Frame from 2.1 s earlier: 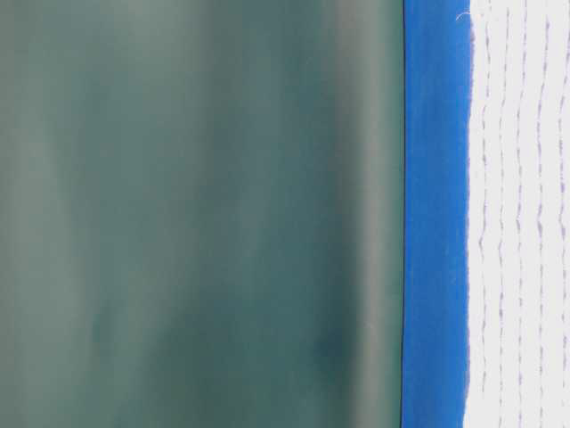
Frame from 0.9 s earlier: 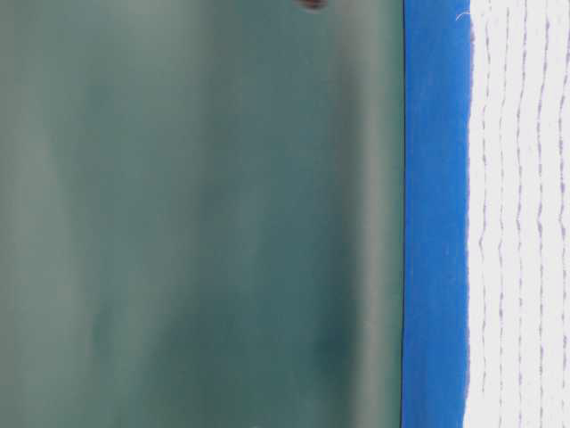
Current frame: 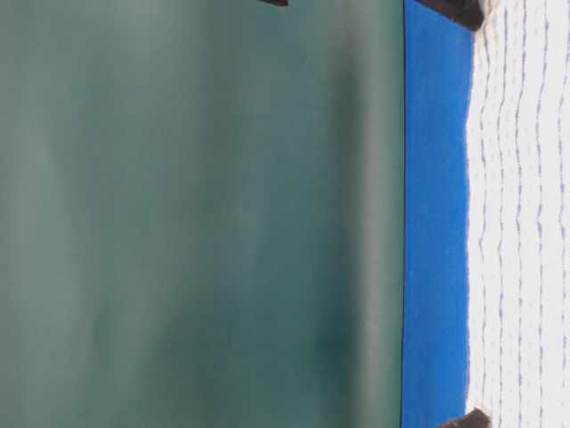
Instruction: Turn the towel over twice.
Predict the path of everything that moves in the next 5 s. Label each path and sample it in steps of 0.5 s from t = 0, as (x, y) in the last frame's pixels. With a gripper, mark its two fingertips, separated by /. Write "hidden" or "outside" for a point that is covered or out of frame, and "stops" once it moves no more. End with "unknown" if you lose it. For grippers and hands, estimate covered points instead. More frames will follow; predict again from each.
white towel with blue stripes: (531, 216) (529, 216) (505, 220) (440, 227) (335, 230) (323, 230) (426, 222) (510, 223) (522, 228) stops
left gripper: (490, 419)/(480, 410) (483, 415)/(476, 409) (417, 415)/(412, 410) (290, 384)/(287, 377) (199, 378)/(195, 372) (165, 392)/(159, 387) outside outside outside outside outside
right gripper: (476, 29)/(483, 21) (469, 36)/(475, 29) (421, 46)/(426, 41) (305, 75)/(310, 70) (203, 79)/(208, 73) (177, 60)/(183, 54) outside outside outside outside outside

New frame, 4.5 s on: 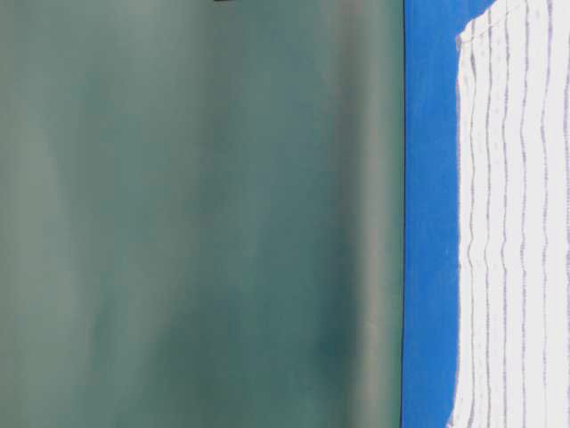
white towel with blue stripes: (522, 228) (522, 228) (522, 228) (522, 228) (522, 228) (522, 228) (522, 228) (521, 228) (501, 227) (458, 226) (432, 221)
left gripper: outside outside outside outside outside outside outside outside (423, 411)/(416, 404) (330, 391)/(324, 385) outside
right gripper: outside outside (194, 8)/(201, 4) outside outside (345, 30)/(353, 24) (436, 58)/(444, 50) (454, 62)/(460, 55) (429, 62)/(435, 56) (358, 53)/(364, 48) (332, 33)/(339, 29)

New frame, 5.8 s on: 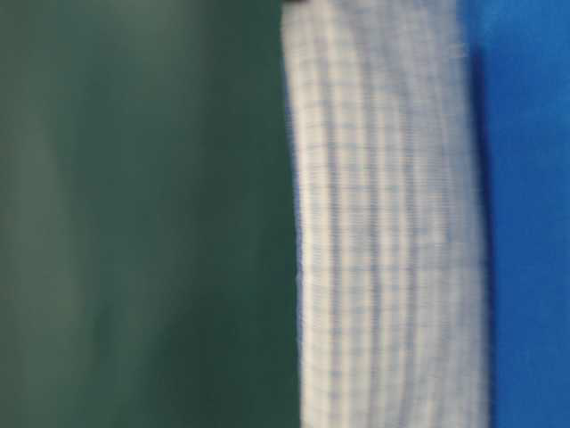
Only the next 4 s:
white towel with blue stripes: (392, 214) (482, 218) (526, 220) stops

